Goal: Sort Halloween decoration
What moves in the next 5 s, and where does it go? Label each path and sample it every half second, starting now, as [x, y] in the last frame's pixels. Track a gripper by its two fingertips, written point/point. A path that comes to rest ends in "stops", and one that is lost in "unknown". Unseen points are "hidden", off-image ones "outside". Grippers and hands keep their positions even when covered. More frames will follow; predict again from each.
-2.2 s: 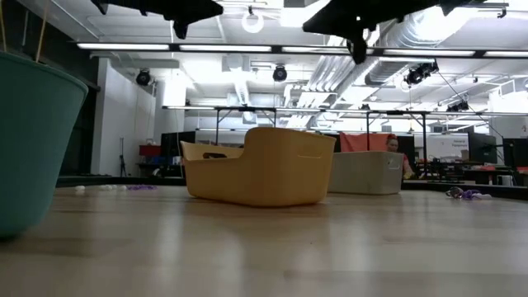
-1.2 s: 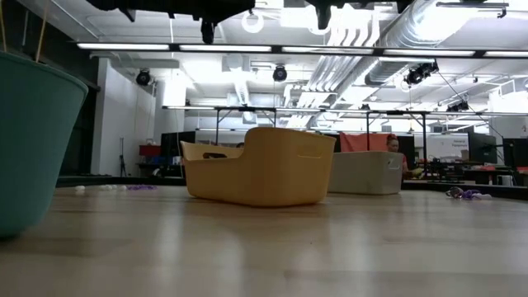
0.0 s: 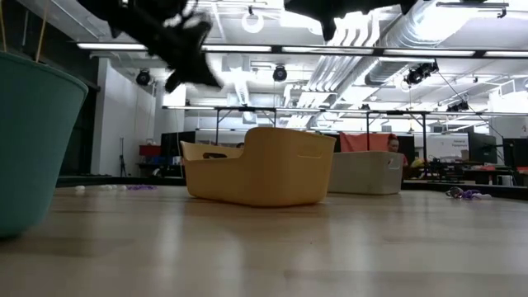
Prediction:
small white skull decoration: [123, 188] [123, 188] [123, 188] [123, 188] [123, 188] [123, 188] [123, 188] hidden hidden [249, 17] hidden
robot's left gripper: [221, 88]/[222, 87] [141, 157]/[152, 156] [121, 182]/[138, 180] [120, 191]/[132, 190] [125, 191]/[126, 191] [125, 191]/[125, 191] [138, 172]/[138, 172] [218, 61]/[218, 61] outside outside [250, 74]/[250, 74]
robot's right gripper: [286, 10]/[286, 10] [287, 19]/[287, 19] [287, 19]/[287, 19] [287, 19]/[287, 19] [287, 19]/[287, 19] [288, 20]/[288, 20] [288, 20]/[288, 20] [288, 20]/[288, 20] outside stops

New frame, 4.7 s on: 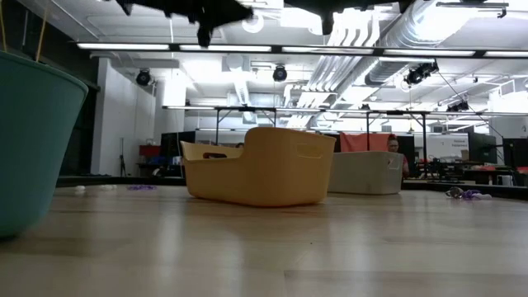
robot's left gripper: [251, 15]/[251, 15] [250, 109]/[250, 109] [244, 145]/[244, 144] [246, 115]/[247, 111] [227, 4]/outside outside outside [221, 5]/[221, 5] stops
robot's right gripper: outside [284, 2]/[284, 2] [285, 4]/[285, 4] [286, 1]/[286, 1] outside outside [318, 71]/[321, 74] [419, 170]/[438, 170] [443, 187]/[465, 185] [444, 191]/[462, 189] [444, 198]/[460, 196]

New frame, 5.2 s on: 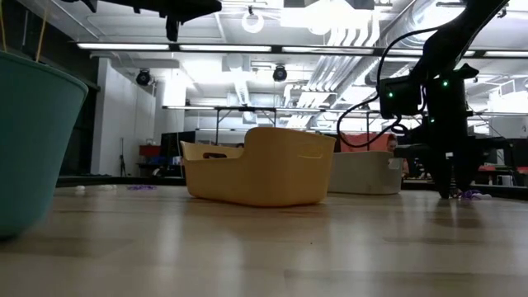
shiny metallic skull decoration: [455, 193] [454, 193] [450, 185] [433, 150] [372, 73] hidden hidden [278, 12] [192, 29] [21, 21] hidden
robot's left gripper: [221, 7]/[221, 7] [221, 9]/[221, 9] [221, 9]/[221, 9] [221, 9]/[221, 9] [220, 10]/[220, 10] outside outside outside stops
robot's right gripper: [444, 198]/[460, 196] [450, 196]/[455, 195] [450, 196]/[456, 196] [438, 164]/[443, 164] [368, 70]/[370, 74] outside outside [281, 1]/[281, 6] [205, 43]/[206, 53] outside outside

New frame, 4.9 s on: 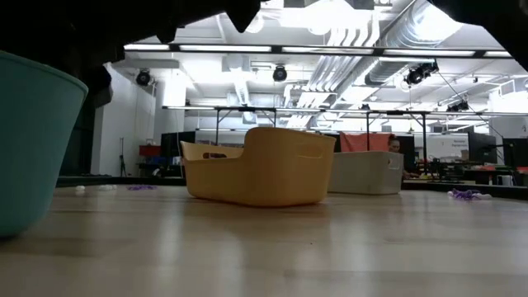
robot's left gripper: outside outside outside outside outside outside outside [222, 15]/[222, 15] [222, 15]/[222, 15] [154, 118]/[157, 117] [93, 169]/[111, 165]
robot's right gripper: outside outside outside [177, 82]/[179, 95] [351, 97]/[349, 98] [368, 67]/[368, 68] [314, 8]/[314, 8] [297, 6]/[297, 6] [297, 6]/[297, 6] [299, 15]/[299, 15] [300, 21]/[300, 21]

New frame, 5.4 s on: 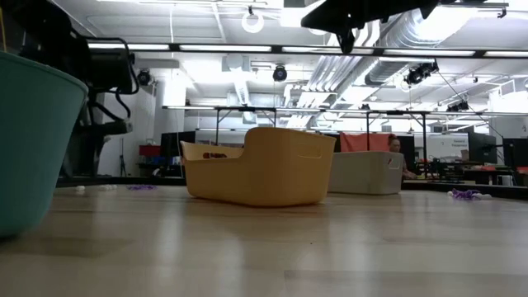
small white skull decoration: [80, 189] [80, 189] [81, 189] [85, 189] [83, 170] [143, 102] [222, 28] [243, 10] hidden hidden hidden
robot's left gripper: [75, 180]/[95, 177] [78, 188]/[95, 187] [77, 193]/[87, 193] [81, 193]/[83, 193] [83, 183]/[83, 183] [142, 104]/[143, 104] [229, 20]/[230, 19] [249, 1]/[249, 1] [254, 16]/[254, 15] [260, 117]/[260, 117] [257, 156]/[257, 156]
robot's right gripper: [301, 24]/[301, 24] [301, 28]/[301, 28] [302, 29]/[302, 29] [302, 30]/[302, 30] [302, 30]/[302, 31] [302, 30]/[302, 31] [298, 12]/[298, 13] outside outside outside [298, 2]/[298, 2]

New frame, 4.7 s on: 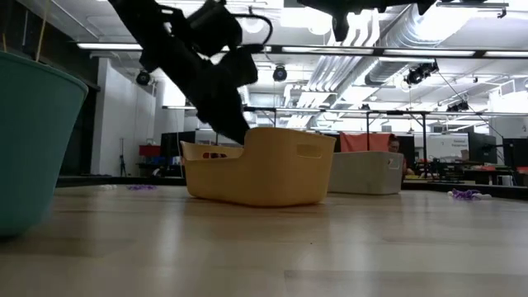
robot's left gripper: [258, 145]/[258, 145] [257, 157]/[257, 156] [257, 121]/[259, 116] [229, 4]/outside outside [212, 6]/[212, 6] stops
robot's right gripper: [297, 0]/[297, 0] [298, 2]/[298, 2] [298, 3]/[298, 4] [298, 3]/[298, 3] outside outside [321, 72]/[321, 73] [441, 162]/[441, 162] [490, 181]/[490, 181] [481, 183]/[481, 183] [486, 192]/[486, 192]

